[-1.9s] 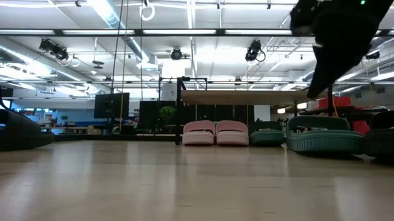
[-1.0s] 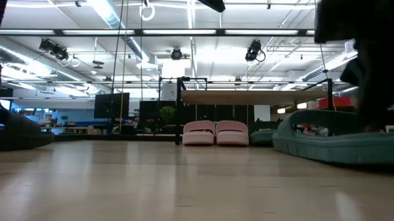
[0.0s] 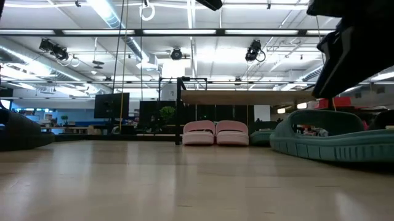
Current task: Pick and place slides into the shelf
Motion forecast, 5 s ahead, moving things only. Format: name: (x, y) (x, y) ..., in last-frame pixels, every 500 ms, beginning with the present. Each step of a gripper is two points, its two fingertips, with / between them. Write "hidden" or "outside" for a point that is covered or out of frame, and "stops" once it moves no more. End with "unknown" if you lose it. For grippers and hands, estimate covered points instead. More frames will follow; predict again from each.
green slide sandal: (337, 138) (337, 138) (336, 133) (332, 113) (295, 33) (298, 55) (299, 74) (297, 78) (295, 81) stops
robot's right gripper: (321, 97)/(314, 96) (308, 110)/(302, 104) (309, 128)/(305, 119) (300, 115)/(300, 115) (280, 31)/(280, 31) (300, 49)/(300, 49) (289, 69)/(289, 69) (286, 80)/(286, 79) (282, 82)/(281, 79) (283, 84)/(281, 77) (281, 79)/(279, 75)

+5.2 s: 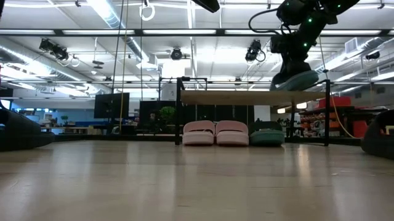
robot's left gripper: (215, 12)/(217, 11) (215, 12)/(217, 11) (215, 12)/(217, 11) (214, 12)/(217, 11) (214, 12)/(217, 10) (214, 11)/(217, 10) (213, 13)/(215, 11) (212, 13)/(215, 11) (212, 15)/(215, 14) (228, 36)/(228, 34) (272, 95)/(273, 100)
robot's right gripper: (280, 77)/(280, 76) (276, 77)/(276, 76) (285, 81)/(285, 80) (289, 82)/(289, 77) (289, 57)/(289, 51) (288, 70)/(288, 64) (288, 81)/(288, 76) (294, 81)/(294, 76) (299, 69)/(300, 65) (310, 32)/(311, 42) (320, 14)/(318, 28)

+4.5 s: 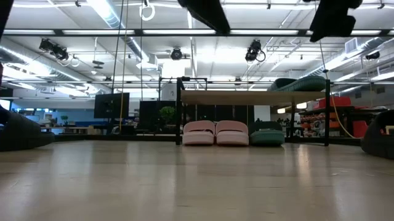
green slide sandal: (267, 134) (267, 134) (267, 134) (267, 134) (267, 134) (267, 134) (267, 134) (267, 134) (267, 134) (267, 135) (277, 135)
robot's left gripper: (228, 36)/(228, 34) (272, 95)/(273, 100) (268, 110)/(272, 124) (271, 108)/(278, 118) (266, 126)/(274, 132) (271, 128)/(279, 130) (281, 115)/(281, 116) (274, 118)/(274, 119) (272, 128)/(272, 128) (269, 138)/(269, 138) (289, 141)/(289, 141)
robot's right gripper: (310, 32)/(311, 42) (320, 14)/(318, 28) (322, 13)/(320, 27) (323, 13)/(319, 26) (323, 12)/(319, 26) (323, 12)/(318, 25) (329, 8)/(323, 23) (324, 7)/(320, 20) (324, 7)/(320, 20) (324, 7)/(320, 20) (343, 3)/(336, 20)

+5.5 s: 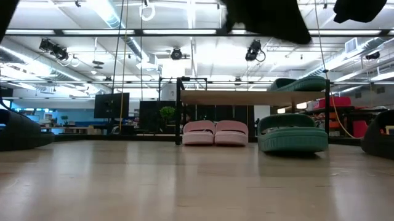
green slide sandal: (292, 134) (292, 134) (289, 134) (284, 128) (299, 81) (291, 35) (275, 58) (269, 73) (263, 71) (259, 81) (267, 81)
robot's left gripper: (307, 46)/(308, 46) (259, 26)/(268, 27) (239, 2)/(243, 3) (212, 20)/(212, 23) (182, 14)/(183, 14) (180, 6)/(180, 6) (182, 11)/(182, 11) (176, 26)/(176, 26) (172, 31)/(172, 32) stops
robot's right gripper: (347, 2)/(338, 20) (334, 45)/(316, 53) (278, 119)/(277, 107) (277, 126)/(278, 124) (273, 83)/(272, 83) (276, 26)/(276, 26) (261, 50)/(261, 49) (257, 67)/(256, 67) (249, 60)/(249, 59) (249, 75)/(249, 74) (264, 74)/(263, 73)

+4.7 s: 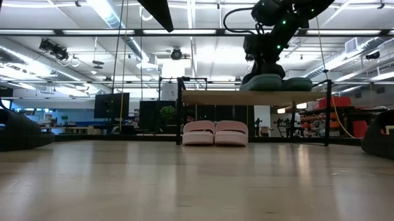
green slide sandal: (291, 85) (300, 86) stops
green slide sandal: (261, 83) (271, 81) (274, 77) (270, 79) (263, 82) stops
robot's left gripper: (171, 32)/(171, 32) (170, 32)/(170, 32) (170, 32)/(170, 32) (170, 32)/(170, 32) (170, 32)/(170, 32) (170, 32)/(170, 32) (174, 41)/(174, 41) (225, 53)/(225, 53) (236, 79)/(236, 79) (241, 95)/(241, 95) (241, 96)/(241, 96)
robot's right gripper: (252, 78)/(252, 78) (269, 75)/(269, 75) (265, 74)/(264, 70) (262, 73)/(262, 68) (263, 85)/(261, 79) (265, 73)/(265, 67) (262, 56)/(264, 56) (268, 38)/(268, 38) (294, 32)/(294, 32) (297, 29)/(297, 29) (297, 29)/(297, 29)

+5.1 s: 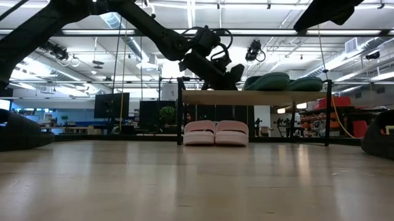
robot's left gripper: (240, 95)/(240, 95) (214, 47)/(214, 47) outside outside (195, 2)/(196, 1) (193, 4)/(194, 4) (193, 5)/(194, 4) (182, 7)/(182, 6) outside outside outside
robot's right gripper: (295, 28)/(295, 28) (282, 35)/(282, 35) (237, 52)/(237, 52) (225, 86)/(225, 86) (247, 89)/(247, 89) (252, 89)/(252, 89) (246, 74)/(246, 74) (279, 9)/(279, 10) (308, 35)/(307, 35) (318, 57)/(315, 58) (393, 96)/(379, 94)

